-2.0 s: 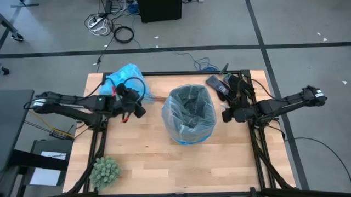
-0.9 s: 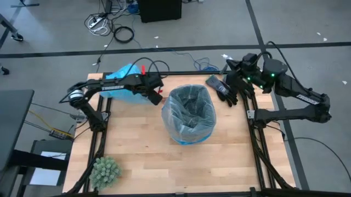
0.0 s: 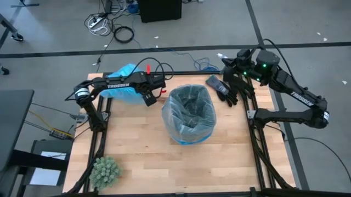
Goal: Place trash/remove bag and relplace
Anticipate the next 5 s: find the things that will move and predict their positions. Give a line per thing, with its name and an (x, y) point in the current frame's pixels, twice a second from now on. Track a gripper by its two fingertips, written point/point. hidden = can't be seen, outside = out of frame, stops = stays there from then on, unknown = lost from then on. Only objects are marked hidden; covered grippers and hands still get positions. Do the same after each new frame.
robot's left gripper: (143, 88)/(147, 94) (141, 95)/(144, 102) (143, 96)/(146, 103) (141, 93)/(144, 99) (140, 95)/(142, 100) (134, 106)/(134, 106) (137, 102)/(137, 102) (144, 92)/(144, 92) (140, 97)/(144, 104) (135, 98)/(140, 105) (143, 101)/(143, 102)

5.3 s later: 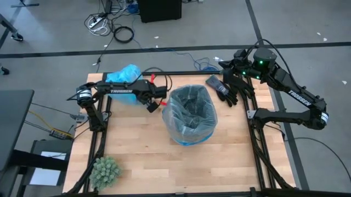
blue plastic bag: (127, 85) (132, 85) (136, 83) (139, 80) (139, 78) (138, 78) (137, 78) (137, 78) (134, 81) stops
small white scrap: (218, 59) (216, 58) (192, 62) (172, 65) hidden hidden hidden hidden hidden hidden hidden
robot's left gripper: (143, 99)/(143, 99) (151, 76)/(151, 76) (151, 62)/(151, 62) (154, 56)/(154, 56) (151, 52)/(151, 52) (149, 53)/(149, 53) (140, 56)/(140, 56) (140, 71)/(140, 71) (140, 88)/(140, 88) (142, 86)/(143, 87) (143, 78)/(151, 85)
robot's right gripper: (218, 62)/(218, 62) (218, 63)/(218, 63) (194, 65)/(194, 65) (171, 67)/(171, 67) (159, 73)/(159, 73) (152, 67)/(152, 67) (159, 68)/(161, 63) (196, 56)/(199, 50) (225, 52)/(229, 46) (228, 54)/(232, 48) (228, 60)/(233, 54)

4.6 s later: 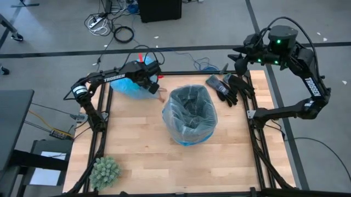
robot's left gripper: (143, 84)/(145, 85) (143, 77)/(152, 84) (151, 63)/(162, 71) (159, 51)/(168, 60) (144, 56)/(153, 64) (134, 71)/(140, 79) (135, 75)/(143, 84) (140, 84)/(145, 96) (134, 88)/(139, 99) (135, 93)/(139, 104) (135, 94)/(139, 105)
robot's right gripper: (227, 54)/(232, 49) (228, 61)/(232, 55) (223, 73)/(226, 69) (226, 74)/(227, 73) (246, 76)/(246, 76) (256, 90)/(256, 90) (239, 100)/(239, 100) (235, 99)/(235, 99) (227, 99)/(227, 99) (221, 105)/(221, 105) (217, 113)/(217, 113)

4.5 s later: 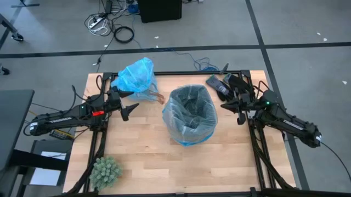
robot's left gripper: (135, 93)/(139, 104) (135, 94)/(139, 105) (138, 99)/(141, 110) (140, 107)/(140, 119) (138, 109)/(137, 122) stops
robot's right gripper: (221, 105)/(221, 105) (217, 113)/(217, 113) (215, 117)/(215, 117) (214, 121)/(214, 121) (211, 125)/(211, 125) (212, 117)/(212, 117) (219, 113)/(219, 113) (218, 115)/(218, 115) stops

